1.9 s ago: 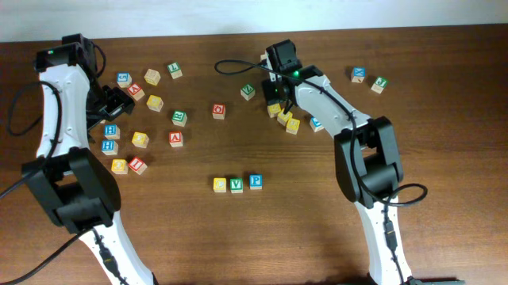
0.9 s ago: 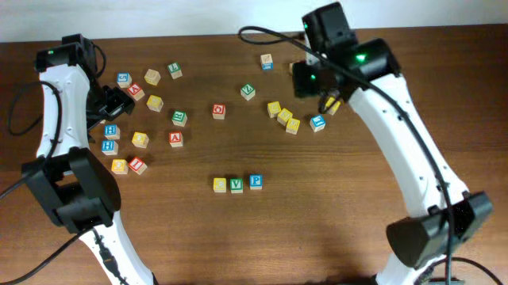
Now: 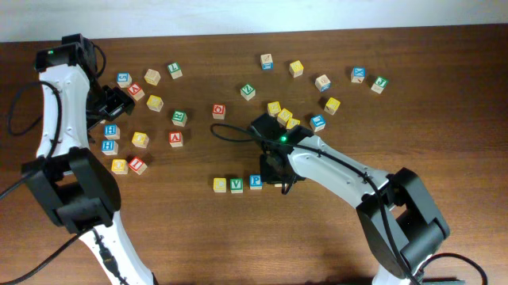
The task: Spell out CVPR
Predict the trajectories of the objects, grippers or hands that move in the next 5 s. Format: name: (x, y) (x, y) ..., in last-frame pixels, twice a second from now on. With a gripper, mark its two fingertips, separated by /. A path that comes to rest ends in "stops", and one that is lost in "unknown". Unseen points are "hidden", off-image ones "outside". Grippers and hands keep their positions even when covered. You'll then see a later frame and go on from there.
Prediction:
green R block: (277, 180) (277, 180) (277, 180) (277, 180) (277, 180) (276, 181) (272, 181) (268, 182) (263, 183) stops
robot's left gripper: (97, 141)/(127, 117) (97, 141)/(127, 117) (97, 141)/(127, 117) (122, 147)/(144, 131) (139, 174)/(171, 163) (180, 181)/(180, 181) (201, 187)/(201, 187) (210, 188)/(210, 188) (212, 188)/(212, 188) (216, 189)/(216, 189) (205, 188)/(205, 188)
robot's right gripper: (275, 176)/(282, 176) (270, 180)/(282, 180) (334, 143)/(359, 147) (333, 154)/(371, 161) (331, 159)/(360, 166) (303, 177)/(303, 177) (286, 183)/(287, 183) (276, 182)/(276, 182) (272, 185)/(272, 185) (269, 188)/(269, 188) (274, 188)/(274, 188)

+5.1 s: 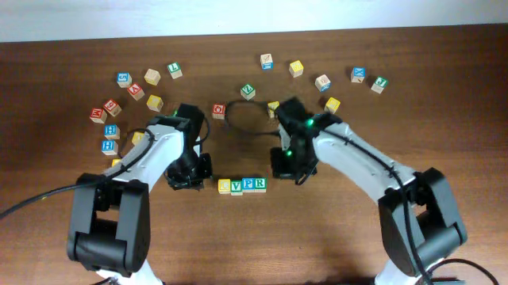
robot's left gripper: (200, 189)/(200, 189) (238, 203)/(238, 203) (237, 207)/(237, 207) (237, 203)/(237, 203) (237, 202)/(237, 202) (199, 177)/(199, 177) (207, 196)/(207, 196) (212, 191)/(212, 191) (214, 191)/(214, 191) (200, 195)/(200, 195) (159, 183)/(188, 173)
robot's right gripper: (280, 177)/(280, 177) (313, 154)/(316, 154) (317, 153)/(319, 153) (317, 153)/(320, 153) (317, 153)/(320, 154) (307, 174)/(308, 174) (276, 184)/(277, 184) (269, 187)/(269, 187) (266, 186)/(266, 186) (284, 186)/(285, 186) (316, 173)/(344, 173)

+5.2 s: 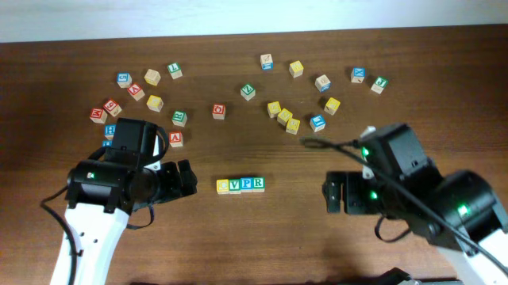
robot's right gripper: (326, 191)/(371, 191) (323, 193)/(368, 193) (309, 168)/(352, 160) (343, 170)/(380, 168) (348, 170)/(386, 164) (354, 170)/(394, 164) (355, 166)/(394, 159) (352, 171)/(390, 170) stops

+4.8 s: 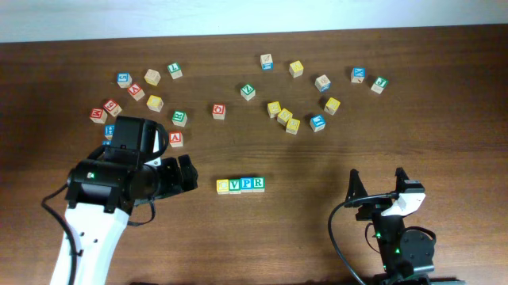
robot's left gripper: (151, 188)/(192, 175) (151, 188)/(192, 175) (151, 162)/(192, 152) (142, 193)/(183, 187) (135, 192)/(179, 192) (123, 181)/(166, 176) stops

